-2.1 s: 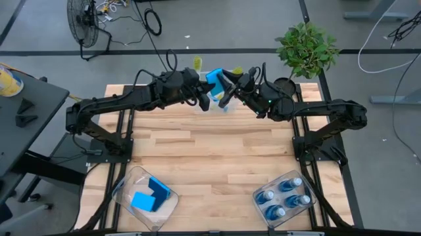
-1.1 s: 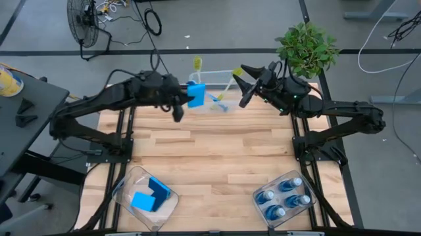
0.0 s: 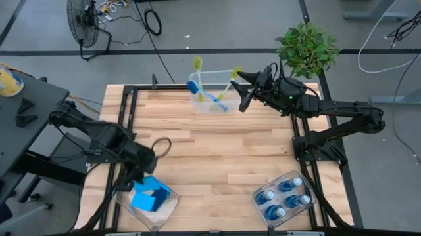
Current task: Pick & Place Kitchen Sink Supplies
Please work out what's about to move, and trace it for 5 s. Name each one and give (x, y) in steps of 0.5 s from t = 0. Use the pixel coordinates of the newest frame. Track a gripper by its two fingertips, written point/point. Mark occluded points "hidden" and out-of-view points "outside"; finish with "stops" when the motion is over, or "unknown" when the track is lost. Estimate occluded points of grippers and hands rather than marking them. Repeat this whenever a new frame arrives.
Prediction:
blue sponge: (144, 184) (138, 190) (140, 194) (139, 197) (134, 194) stops
robot's left gripper: (143, 183)/(142, 183) (135, 190)/(134, 191) (138, 190)/(135, 192) (148, 184)/(140, 192) (153, 178)/(145, 187) (158, 167)/(153, 177) (175, 138)/(174, 149) (193, 116)/(194, 123) (199, 112)/(199, 112) (200, 119)/(200, 119) (191, 115)/(191, 115)
robot's right gripper: (231, 81)/(237, 73) (231, 81)/(237, 74) (231, 83)/(237, 75) (231, 83)/(237, 76) (231, 84)/(237, 76) (231, 84)/(237, 76) (229, 93)/(234, 85) (231, 105)/(234, 96) (230, 107)/(231, 103) (229, 116)/(229, 116) (230, 112)/(230, 112)

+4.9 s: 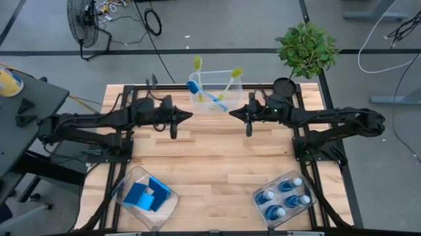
robot's left gripper: (193, 115)/(193, 115) (189, 117)/(189, 117) (188, 118)/(188, 118) (188, 118)/(188, 118) (188, 118)/(188, 118) (188, 116)/(188, 117) (180, 115)/(180, 116) (174, 125)/(174, 126) (169, 126)/(169, 127) (167, 129)/(167, 130) (163, 130)/(163, 131)

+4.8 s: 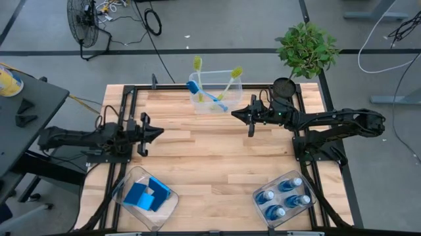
robot's right gripper: (232, 114)/(232, 113) (232, 114)/(232, 113) (232, 114)/(232, 113) (232, 114)/(232, 113) (232, 114)/(232, 113) (232, 114)/(232, 113) (243, 116)/(243, 114) (260, 128)/(260, 127) (262, 133)/(262, 132) stops

